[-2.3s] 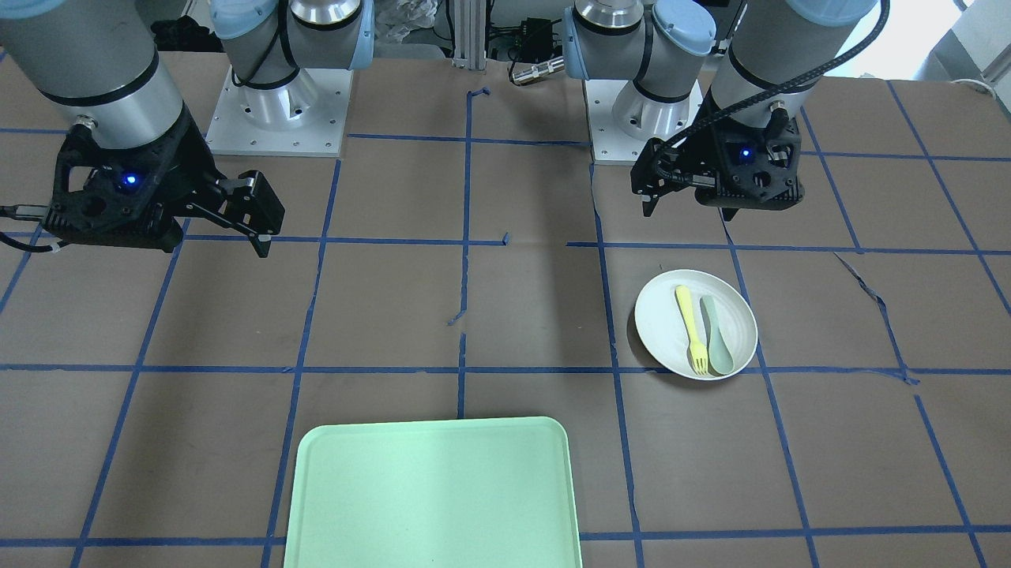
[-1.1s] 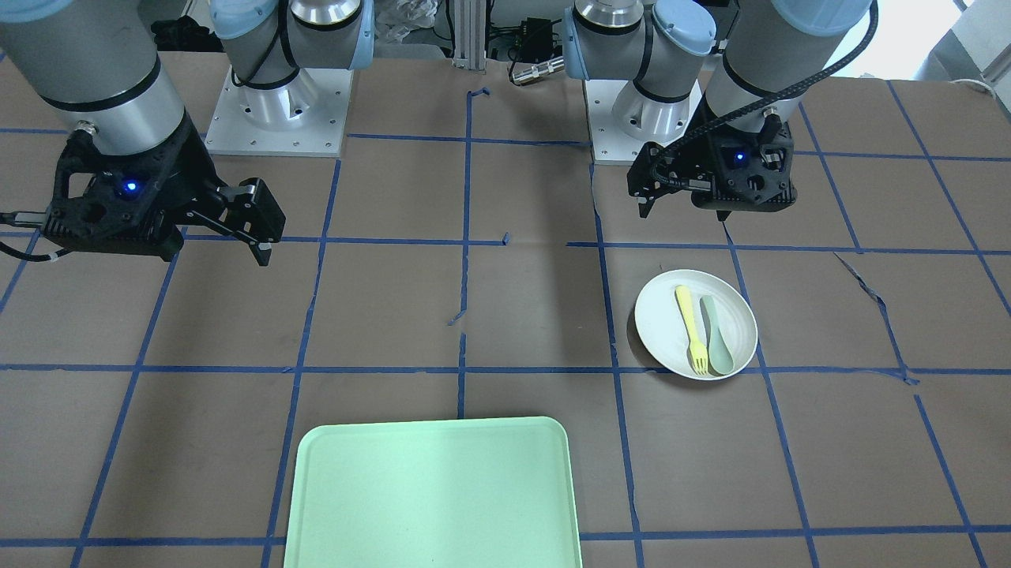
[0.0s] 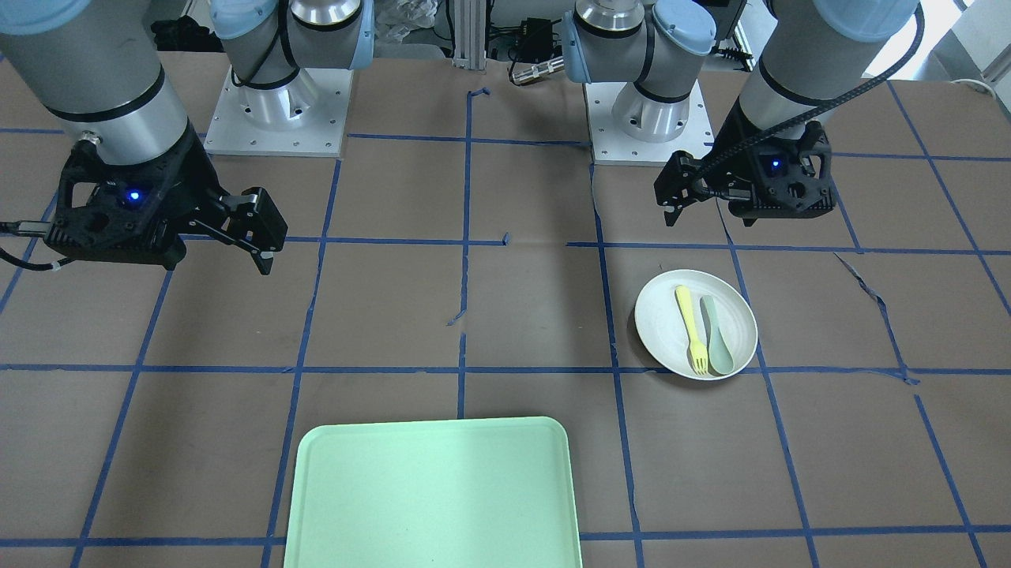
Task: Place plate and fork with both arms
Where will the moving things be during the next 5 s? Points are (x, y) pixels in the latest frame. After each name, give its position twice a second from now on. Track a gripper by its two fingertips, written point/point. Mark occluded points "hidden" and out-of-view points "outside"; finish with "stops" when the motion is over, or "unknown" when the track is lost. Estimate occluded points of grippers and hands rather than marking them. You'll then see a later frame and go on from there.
white round plate: (695, 323) (695, 323) (695, 323) (695, 323) (695, 323) (695, 323) (695, 323) (695, 323) (703, 335) (713, 348) (676, 400)
yellow plastic fork: (692, 330) (692, 330) (692, 330) (692, 330) (692, 330) (692, 330) (692, 330) (692, 330) (699, 341) (707, 355) (669, 406)
pale green spoon: (717, 338) (717, 338) (717, 338) (717, 338) (717, 338) (717, 338) (717, 338) (717, 338) (721, 349) (726, 363) (691, 415)
robot's left gripper: (740, 222)/(669, 222) (744, 225)/(674, 227) (770, 232)/(705, 238) (810, 250)/(757, 261) (807, 283)/(762, 294) (779, 302)/(749, 308) (758, 310)/(731, 316) (744, 315)/(724, 320) (738, 323)/(733, 324) (755, 328)/(753, 329) (772, 347)/(770, 347)

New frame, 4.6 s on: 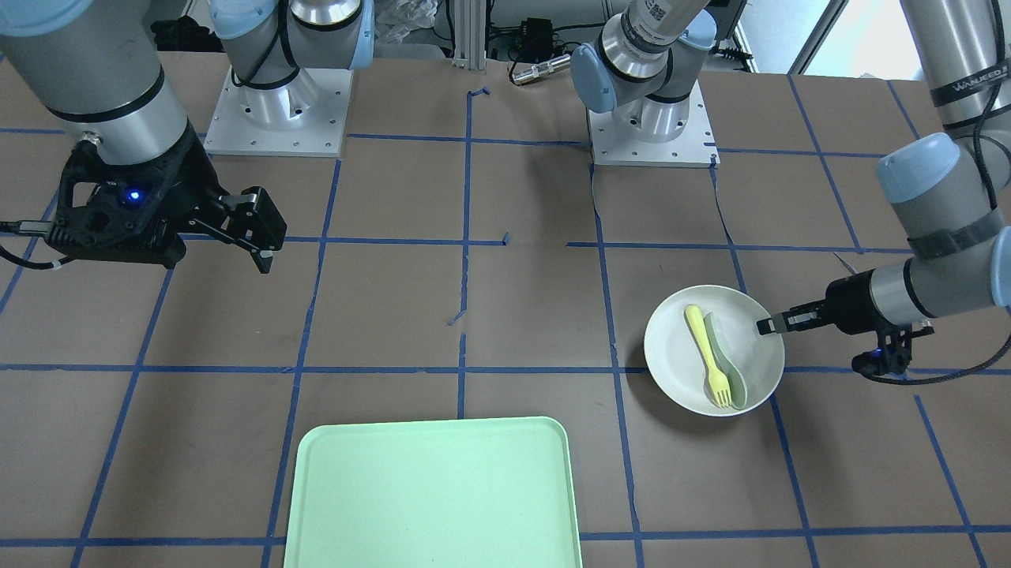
white round plate: (714, 350) (670, 408) (626, 466) (528, 504) (452, 516) (425, 515) (420, 516) stops
yellow plastic fork: (708, 357) (662, 414) (617, 471) (520, 511) (445, 525) (419, 524) stops
pale green spoon: (727, 364) (685, 424) (642, 483) (545, 522) (468, 534) (441, 533) stops
robot's left gripper: (759, 328)/(757, 329) (772, 354)/(770, 354) (710, 435)/(708, 435) (588, 500)/(585, 501) (513, 509)/(510, 509) (490, 507)/(485, 507) (510, 499)/(475, 500) (602, 461)/(539, 464) (740, 371)/(668, 380) (788, 257)/(710, 265) (762, 198)/(689, 204)
robot's right gripper: (265, 267)/(179, 263) (264, 267)/(178, 263) (264, 267)/(177, 263) (261, 268)/(175, 263) (261, 268)/(175, 263) (255, 267)/(167, 261) (256, 271)/(168, 265) (267, 331)/(182, 325) (304, 442)/(223, 441) (381, 517)/(309, 523) (416, 515)/(371, 519)

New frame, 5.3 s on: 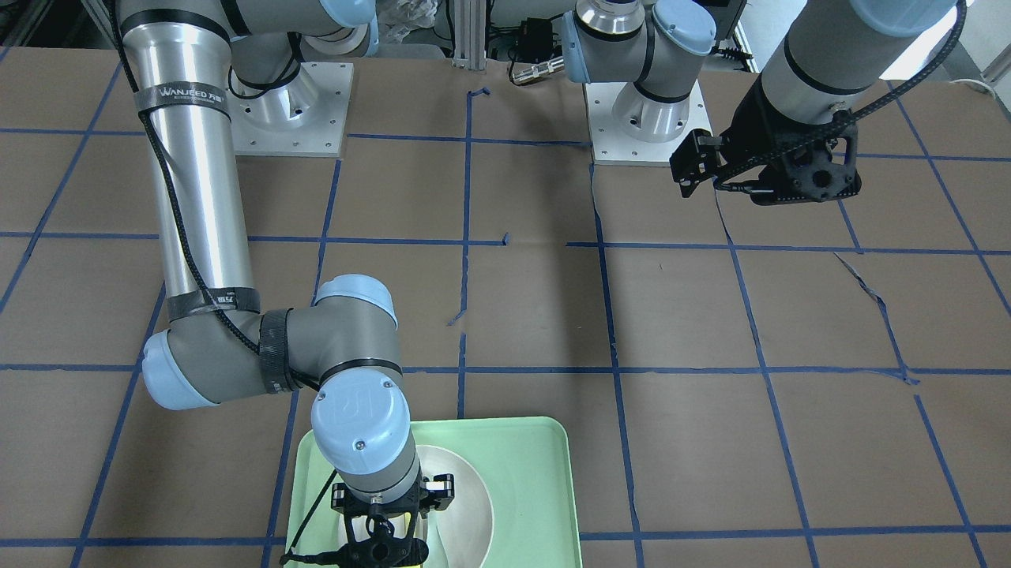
yellow plastic fork: (411, 525) (411, 525) (411, 525) (411, 525) (411, 525) (399, 529) (382, 531) (354, 530) (326, 529) stops
pale green spoon: (433, 533) (433, 533) (433, 533) (433, 533) (433, 533) (433, 533) (426, 533) (402, 533) (378, 533) (381, 535) (390, 536)
robot's left gripper: (757, 186)/(685, 192) (753, 186)/(682, 189) (763, 195)/(692, 199) (771, 202)/(699, 206) (773, 209)/(700, 213) (770, 210)/(697, 214) (771, 209)/(698, 213) (770, 206)/(697, 211) stops
robot's right gripper: (424, 510)/(381, 513) (420, 504)/(384, 506) (418, 501)/(389, 503) (422, 501)/(394, 503) (422, 498)/(400, 500) (416, 495)/(401, 496) (384, 501)/(368, 500) (339, 505)/(324, 504) (333, 501)/(318, 500) (333, 501)/(316, 500) (342, 484)/(278, 481)

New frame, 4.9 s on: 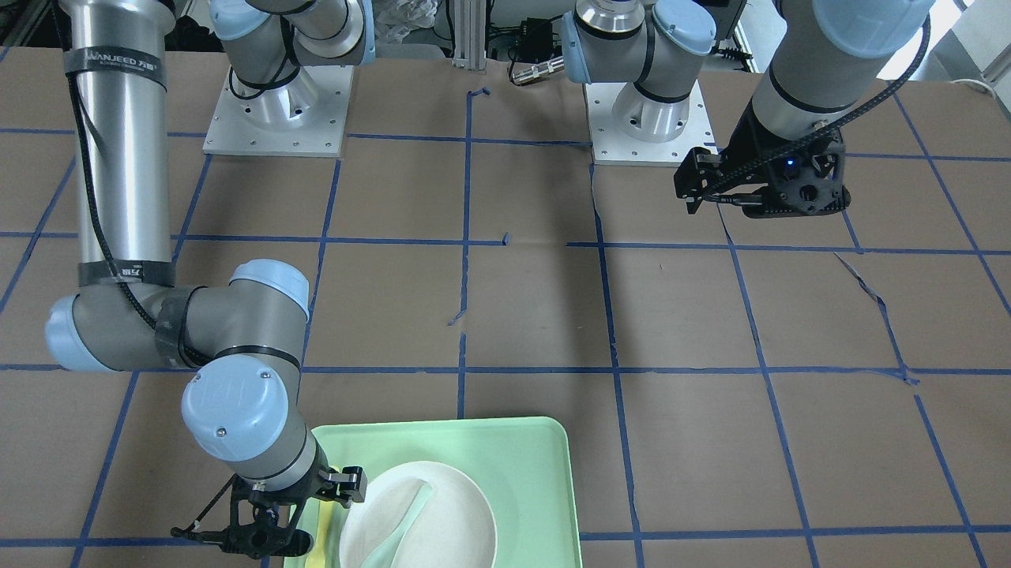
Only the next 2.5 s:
robot's left gripper: (763, 205)/(691, 210) (764, 206)/(692, 210) (749, 206)/(677, 208) (741, 209)/(669, 210) stops
robot's right gripper: (344, 498)/(291, 495) (330, 413)/(255, 410) (318, 274)/(237, 271) (305, 197)/(219, 195) (299, 186)/(211, 183) (298, 197)/(211, 194)

